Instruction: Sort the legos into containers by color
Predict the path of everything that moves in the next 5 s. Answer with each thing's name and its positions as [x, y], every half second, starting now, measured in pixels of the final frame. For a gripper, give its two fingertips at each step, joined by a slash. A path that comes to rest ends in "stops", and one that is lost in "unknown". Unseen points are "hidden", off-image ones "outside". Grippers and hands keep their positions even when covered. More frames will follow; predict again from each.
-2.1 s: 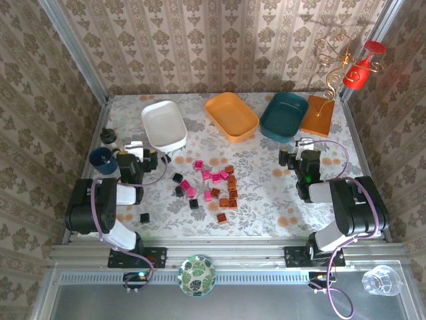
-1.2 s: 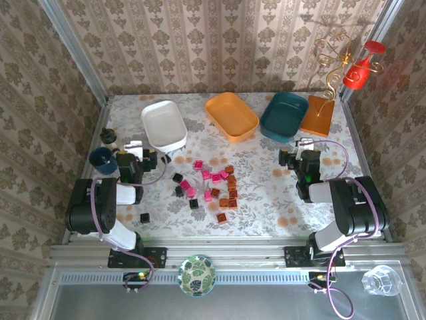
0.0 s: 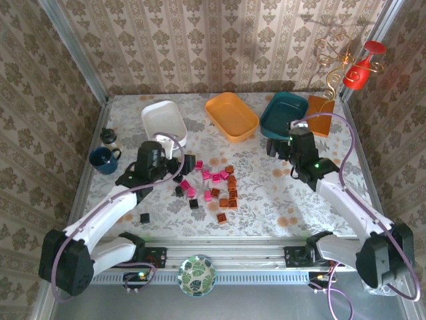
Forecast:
white container: [164, 125] [164, 125] [165, 126] [170, 126] [181, 124] [188, 122] [185, 120] stops
orange container: [232, 117] [232, 117] [232, 117] [229, 117] [227, 119] [225, 120] stops
teal container: [284, 117] [284, 117] [284, 117] [273, 114] [264, 115] [261, 120] [261, 124] stops
robot's left gripper: [171, 152]/[192, 156] [169, 142]/[189, 140] [168, 122]/[185, 116] [180, 122]/[196, 116] [200, 124]/[214, 120] [206, 120]/[220, 117] [194, 121]/[209, 117] [148, 134]/[168, 129] [138, 150]/[155, 148] [144, 153]/[153, 152] [151, 147]/[158, 146]
robot's right gripper: [273, 142]/[298, 143] [258, 119]/[277, 124] [252, 104]/[270, 111] [242, 107]/[258, 110] [233, 121]/[247, 125] [234, 122]/[248, 130] [238, 120]/[255, 126] [238, 150]/[258, 148] [233, 162]/[253, 158] [234, 163]/[254, 159] [237, 162]/[257, 159]

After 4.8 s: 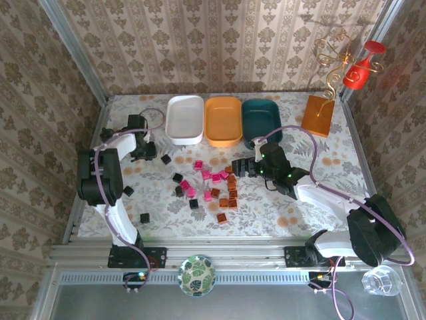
black lego: [128, 191] hidden hidden [128, 191] [128, 191] [129, 191] hidden hidden hidden [234, 129] [232, 133]
robot's left gripper: [146, 155]/[152, 154] [190, 121]/[197, 122] [208, 111]/[223, 114] [133, 157]/[152, 154] [116, 189]/[133, 179] [125, 195]/[137, 188] [133, 184]/[139, 180] [189, 124]/[196, 124] [228, 110]/[235, 111] [212, 117]/[228, 122] [156, 175]/[175, 175]
robot's right gripper: [235, 163]/[255, 159] [245, 160]/[266, 158] [247, 158]/[268, 156] [247, 158]/[268, 156] [246, 159]/[267, 157] [246, 159]/[267, 157] [246, 158]/[267, 157] [246, 160]/[267, 157] [254, 156]/[277, 154] [252, 158]/[274, 155] [231, 175]/[252, 166]

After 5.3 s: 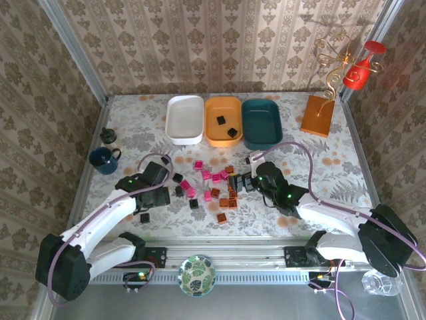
black lego: [144, 218] [147, 218] [151, 218] hidden hidden [232, 113] stops
robot's left gripper: [143, 200]/[163, 197] [139, 213]/[156, 208] [147, 215]/[158, 212] [156, 211]/[164, 209] [196, 128]/[203, 127] [212, 111]/[226, 110] [188, 132]/[205, 135] [170, 156]/[188, 159] [167, 162]/[184, 164] stops
robot's right gripper: [232, 174]/[253, 166] [236, 173]/[258, 165] [240, 170]/[262, 164] [241, 169]/[263, 163] [242, 169]/[264, 163] [243, 168]/[266, 162] [234, 171]/[254, 164] [224, 170]/[238, 165] [231, 167]/[243, 163] [235, 170]/[242, 167] [234, 136]/[241, 134]

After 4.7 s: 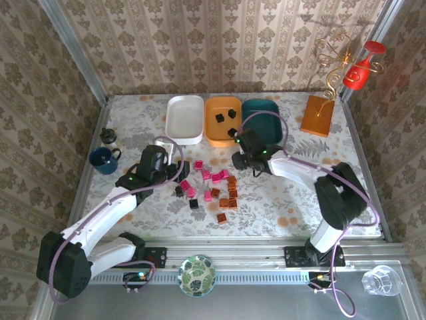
brown lego: [232, 186] [232, 186] [232, 186] [232, 186] hidden hidden hidden hidden [260, 123] hidden [260, 123]
robot's left gripper: [169, 162]/[186, 164] [167, 157]/[184, 159] [168, 157]/[185, 159] [163, 168]/[180, 169] [164, 170]/[181, 170] [163, 170]/[180, 171] [164, 171]/[181, 172] [165, 170]/[182, 170] [172, 169]/[188, 169] [170, 174]/[186, 174] [173, 173]/[185, 174]
robot's right gripper: [238, 160]/[245, 157] [224, 125]/[231, 124] [249, 109]/[261, 111] [232, 142]/[249, 138] [229, 182]/[245, 174] [225, 184]/[239, 178] [235, 184]/[244, 181] [258, 151]/[266, 151] [256, 112]/[267, 115] [243, 134]/[259, 134] [245, 153]/[262, 150]

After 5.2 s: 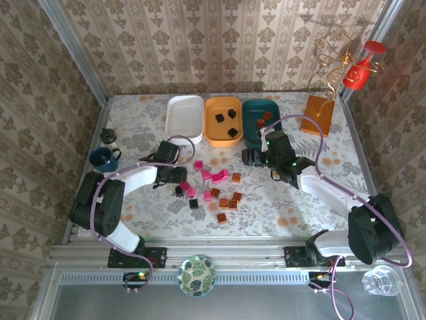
pink lego: [198, 165] [198, 165] [198, 165] [198, 165] hidden hidden hidden [185, 122] [186, 119] stops
robot's left gripper: [171, 175]/[182, 176] [177, 166]/[184, 167] [209, 122]/[219, 123] [194, 137]/[210, 141] [193, 161]/[206, 163] [194, 161]/[201, 162] [180, 122]/[187, 121] [179, 127]/[194, 127] [177, 164]/[193, 166] [174, 164]/[190, 166] [172, 163]/[189, 165]
robot's right gripper: [245, 153]/[262, 150] [246, 153]/[263, 151] [249, 156]/[266, 153] [249, 155]/[267, 152] [246, 157]/[263, 154] [240, 160]/[259, 154] [241, 159]/[260, 154] [241, 159]/[261, 154] [232, 166]/[250, 159] [230, 185]/[245, 177] [231, 177]/[243, 174]

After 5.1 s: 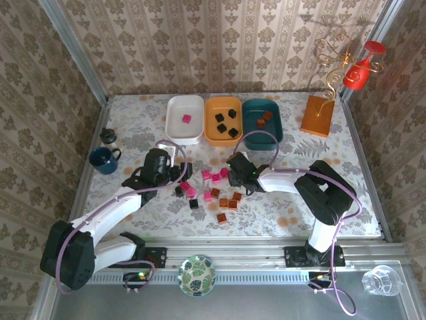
robot's left gripper: [172, 164]/[189, 165] [172, 164]/[189, 166] [174, 164]/[190, 166] [179, 167]/[195, 170] [191, 180]/[206, 185] [189, 176]/[204, 180] [186, 177]/[202, 181] stops
robot's right gripper: [234, 176]/[244, 174] [252, 144]/[259, 144] [260, 112]/[267, 114] [254, 114]/[268, 117] [242, 168]/[259, 164] [232, 194]/[251, 189] [236, 193]/[252, 190] [244, 195]/[255, 193] [251, 165]/[259, 164] [257, 122]/[265, 124] [257, 124]/[273, 126]

